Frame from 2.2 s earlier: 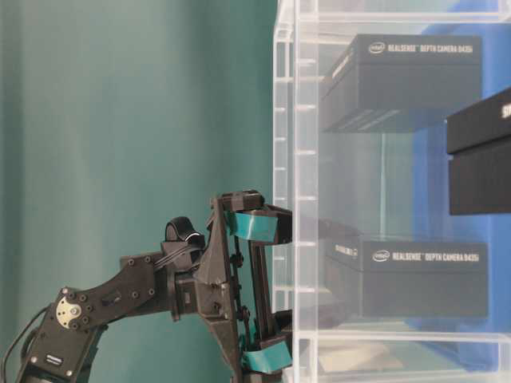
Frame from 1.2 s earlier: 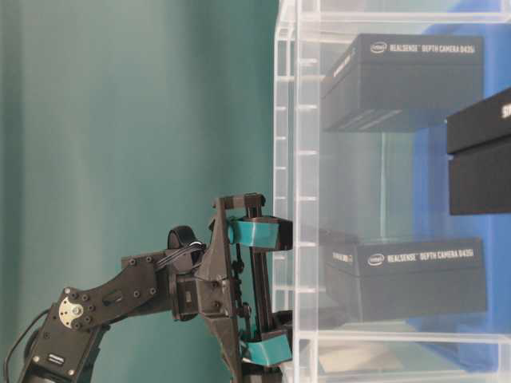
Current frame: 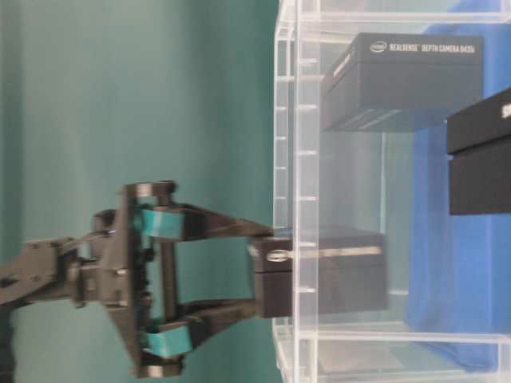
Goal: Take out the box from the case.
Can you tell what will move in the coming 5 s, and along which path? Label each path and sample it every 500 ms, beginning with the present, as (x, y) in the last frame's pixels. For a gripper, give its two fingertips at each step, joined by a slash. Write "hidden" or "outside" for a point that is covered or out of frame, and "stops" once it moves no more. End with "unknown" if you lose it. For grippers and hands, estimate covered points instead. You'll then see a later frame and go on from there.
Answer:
black RealSense camera box: (318, 271) (203, 283) (153, 289) (150, 291) (147, 298) (144, 313) (140, 329) (134, 359) (141, 374) (230, 377) (352, 376)
robot's left gripper: (270, 288)/(266, 233) (168, 302)/(160, 246) (123, 313)/(114, 256) (123, 313)/(114, 256) (123, 313)/(114, 257) (122, 314)/(114, 257) (114, 336)/(106, 270) outside/(73, 333) outside outside outside

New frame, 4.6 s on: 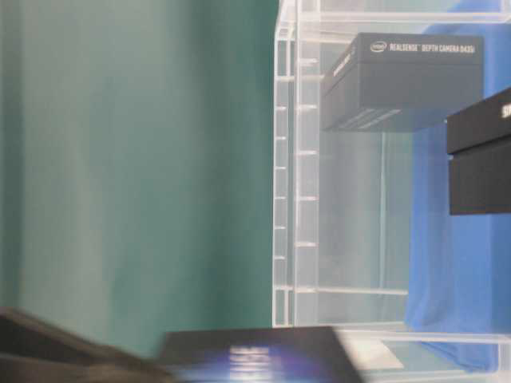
black RealSense camera box: (255, 377) (380, 376) (480, 375) (484, 373) (488, 371) stops
robot's left gripper: outside outside outside outside/(508, 372) outside/(500, 354) outside/(459, 334) outside/(220, 299) outside/(169, 314) outside outside outside

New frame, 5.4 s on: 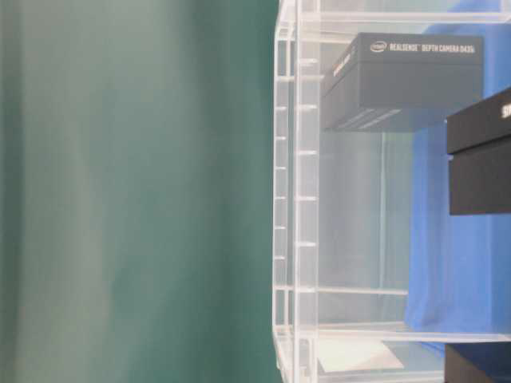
robot's right gripper: outside outside outside outside outside (240, 103)/(254, 20) (239, 146)/(254, 64) (239, 146)/(254, 64) (239, 146)/(254, 63) (239, 146)/(254, 64) (245, 142)/(259, 59)

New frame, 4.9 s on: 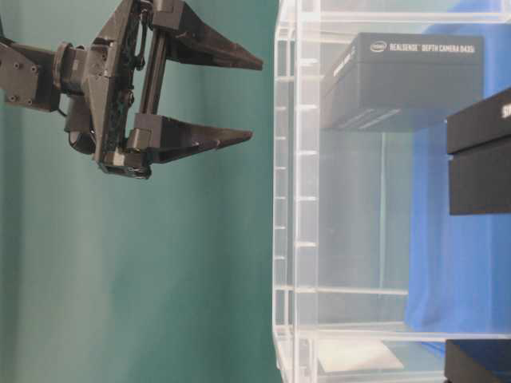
black RealSense camera box: (402, 83) (402, 83) (402, 83) (402, 83) (402, 83) (402, 82) (402, 80) (384, 78) (307, 78) (239, 77) (205, 77)
robot's right gripper: (239, 146)/(254, 63) (286, 130)/(297, 47) (321, 132)/(331, 49) (350, 142)/(360, 60) (353, 142)/(362, 59) (353, 129)/(360, 66) (354, 130)/(361, 67) (334, 123)/(338, 59) (259, 126)/(264, 62) (194, 123)/(198, 58) (161, 122)/(166, 57)

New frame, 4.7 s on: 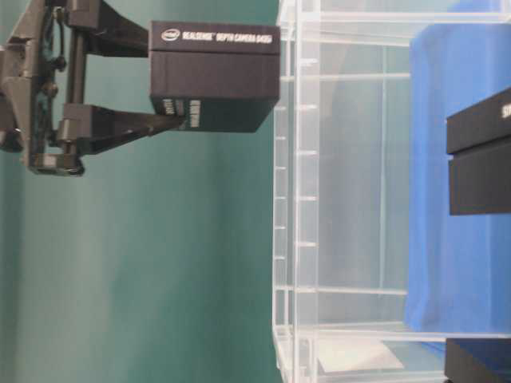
black RealSense camera box: (214, 77) (201, 77) (201, 77) (201, 77) (201, 75) (201, 73) (189, 56) (176, 38) (170, 12) (183, 8) (338, 7)
robot's right gripper: (174, 122)/(178, 56) (161, 122)/(166, 57) (161, 122)/(166, 57) (161, 122)/(166, 57) (161, 122)/(166, 57) (160, 119)/(164, 52) (147, 113)/(153, 33) (118, 85)/outside (87, 17)/outside (100, 12)/outside (279, 14)/outside

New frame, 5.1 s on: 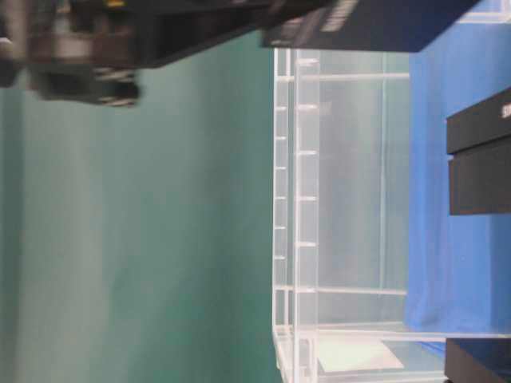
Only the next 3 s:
black RealSense camera box: (367, 6) (422, 8) (477, 10) (482, 7) (487, 9) stops
robot's right gripper: (308, 11)/outside outside (503, 6)/outside outside outside (427, 11)/outside (194, 14)/outside

